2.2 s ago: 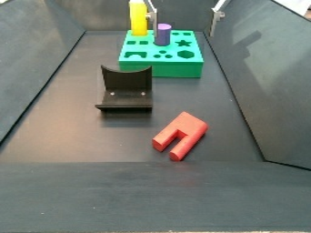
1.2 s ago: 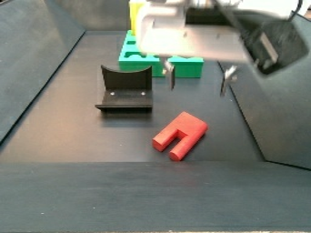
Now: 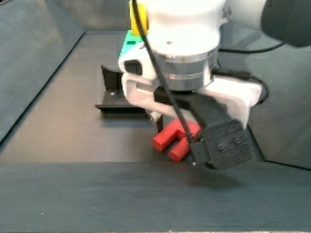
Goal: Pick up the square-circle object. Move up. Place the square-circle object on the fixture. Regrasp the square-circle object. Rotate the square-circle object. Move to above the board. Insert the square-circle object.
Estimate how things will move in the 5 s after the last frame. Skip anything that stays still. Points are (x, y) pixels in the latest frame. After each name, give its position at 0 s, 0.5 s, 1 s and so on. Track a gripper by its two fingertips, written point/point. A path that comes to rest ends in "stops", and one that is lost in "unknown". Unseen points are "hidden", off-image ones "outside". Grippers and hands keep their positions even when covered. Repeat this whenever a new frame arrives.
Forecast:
red square-circle peg: (181, 135) (180, 134) (179, 134) (181, 132) (182, 124) (185, 104) (187, 83) (184, 54) (153, 23) (123, 3) (114, 10)
gripper: (161, 132)/(200, 145) (167, 136)/(190, 144) (170, 135)/(187, 141) (173, 135)/(190, 141) (173, 123)/(191, 129) (174, 109)/(193, 115) (176, 88)/(197, 94) (180, 60)/(204, 66) (137, 21)/(159, 25) (116, 2)/(136, 6) outside/(121, 3)

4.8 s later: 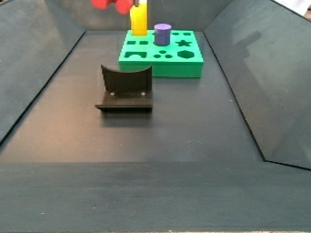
red square-circle peg: (113, 2) (116, 21) (121, 32) (125, 42) (127, 66) (128, 80) (127, 82) stops
gripper: outside/(126, 3) (107, 26)/(127, 28) (114, 30)/(134, 30) (116, 40)/(135, 39) (119, 71)/(136, 70) (118, 90)/(134, 90) (108, 90)/(143, 89) (103, 69)/(141, 68) (99, 44)/(140, 43) (101, 9)/(142, 6) (102, 9)/(142, 5)

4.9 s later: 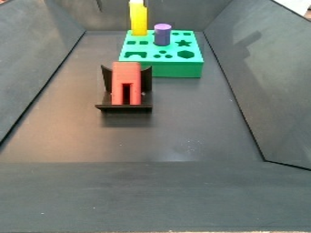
red square-circle peg: (126, 83) (126, 83) (126, 83) (126, 83) (126, 83) (126, 83) (126, 83) (130, 80) (143, 68) (170, 41) (197, 15)
gripper: (102, 9)/(142, 5) (101, 11)/(142, 5) (101, 10)/(143, 6) (101, 7)/(145, 5) (100, 6)/(144, 5) (107, 39)/(147, 36) (110, 66)/(147, 63) (118, 80)/(139, 78) (132, 71)/(148, 69) (155, 43)/(174, 42) (190, 10)/(211, 9)

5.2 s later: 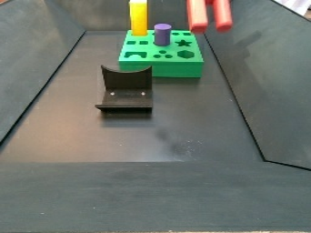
red square-circle peg: (208, 6) (203, 5) (199, 7) (202, 8) (203, 8) (203, 9) (203, 9) (203, 9) (203, 8) (203, 10) (202, 23)

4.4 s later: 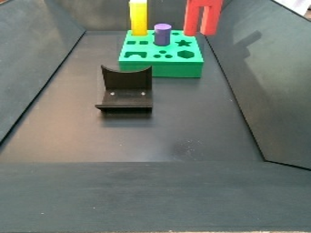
red square-circle peg: (204, 8) (202, 21) (201, 34) (199, 48) (196, 67) (194, 77) stops
gripper: outside outside (211, 22)/(192, 22) (206, 48)/(189, 48) (202, 67)/(186, 67) (200, 75)/(184, 75) (210, 64)/(175, 63) (216, 45)/(178, 46) (213, 45)/(181, 51) (208, 43)/(185, 54) (202, 41)/(191, 56)

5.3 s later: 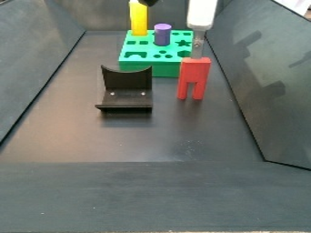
red square-circle peg: (194, 77) (194, 77) (194, 77) (194, 77) (194, 77) (194, 77) (194, 77) (194, 77) (194, 67) (195, 41) (196, 17)
gripper: (198, 41)/(196, 57) (192, 40)/(203, 57) (186, 41)/(210, 56) (182, 43)/(214, 54) (179, 45)/(216, 52) (178, 48)/(216, 49) (178, 59)/(215, 59) (177, 77)/(211, 77) (184, 67)/(200, 68) (184, 44)/(202, 44) (184, 15)/(204, 15)

